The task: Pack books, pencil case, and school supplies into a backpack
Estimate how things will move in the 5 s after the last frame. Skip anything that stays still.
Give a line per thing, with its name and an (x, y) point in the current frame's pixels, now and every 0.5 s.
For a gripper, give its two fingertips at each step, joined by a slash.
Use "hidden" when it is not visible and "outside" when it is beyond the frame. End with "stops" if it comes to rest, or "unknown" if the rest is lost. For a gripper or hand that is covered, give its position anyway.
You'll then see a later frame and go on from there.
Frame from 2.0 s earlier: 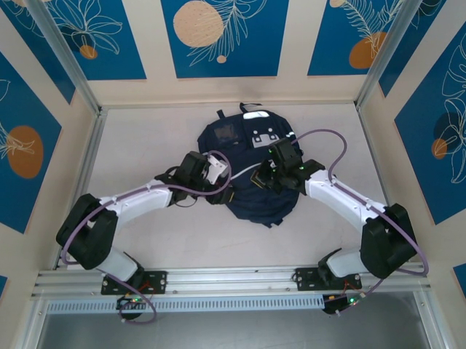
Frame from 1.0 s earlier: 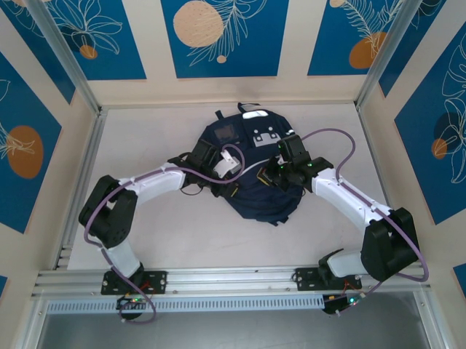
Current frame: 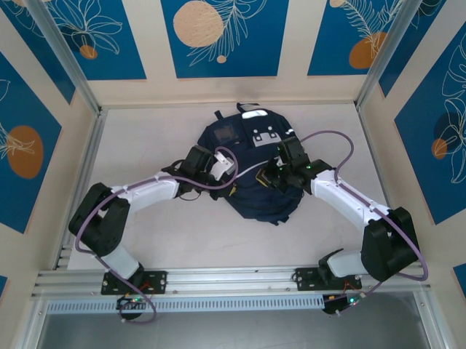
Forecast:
navy blue backpack: (252, 162) (252, 162) (252, 162) (252, 162) (253, 162) (253, 162) (254, 162) (254, 162) (254, 162) (245, 167) (228, 167)
left gripper: (233, 190)/(231, 193) (241, 194)/(239, 197) (248, 197)/(246, 202) (236, 186)/(233, 193) (223, 178)/(222, 183) (222, 175)/(220, 181) (223, 174)/(221, 180) (226, 176)/(223, 183) (229, 173)/(226, 181) (217, 172)/(216, 177) (189, 166)/(186, 170)
right gripper: (259, 178)/(262, 181) (258, 180)/(261, 183) (262, 185)/(268, 193) (259, 198)/(268, 206) (234, 198)/(243, 201) (237, 200)/(243, 202) (240, 200)/(245, 201) (240, 199)/(245, 201) (240, 199)/(245, 201) (260, 195)/(265, 196) (237, 193)/(242, 194)

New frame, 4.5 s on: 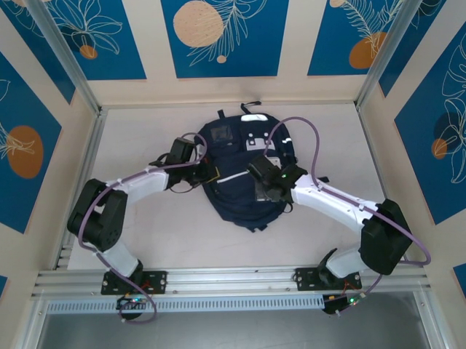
navy blue backpack: (245, 167) (228, 167) (218, 161) stops
left gripper: (217, 172)/(216, 177) (189, 166)/(186, 170) (189, 170)/(179, 184) (194, 173)/(186, 182) (196, 175)/(189, 182) (198, 173)/(186, 184) (166, 161)/(146, 164) (152, 172)/(120, 178) (154, 177)/(116, 183) (161, 176)/(124, 178) (165, 176)/(129, 173)
right gripper: (260, 195)/(265, 196) (237, 193)/(242, 194) (213, 191)/(218, 193) (221, 189)/(226, 191) (239, 185)/(243, 186) (245, 177)/(250, 178) (276, 163)/(289, 169) (295, 174)/(314, 181) (298, 176)/(321, 184) (294, 171)/(318, 179) (293, 169)/(316, 178)

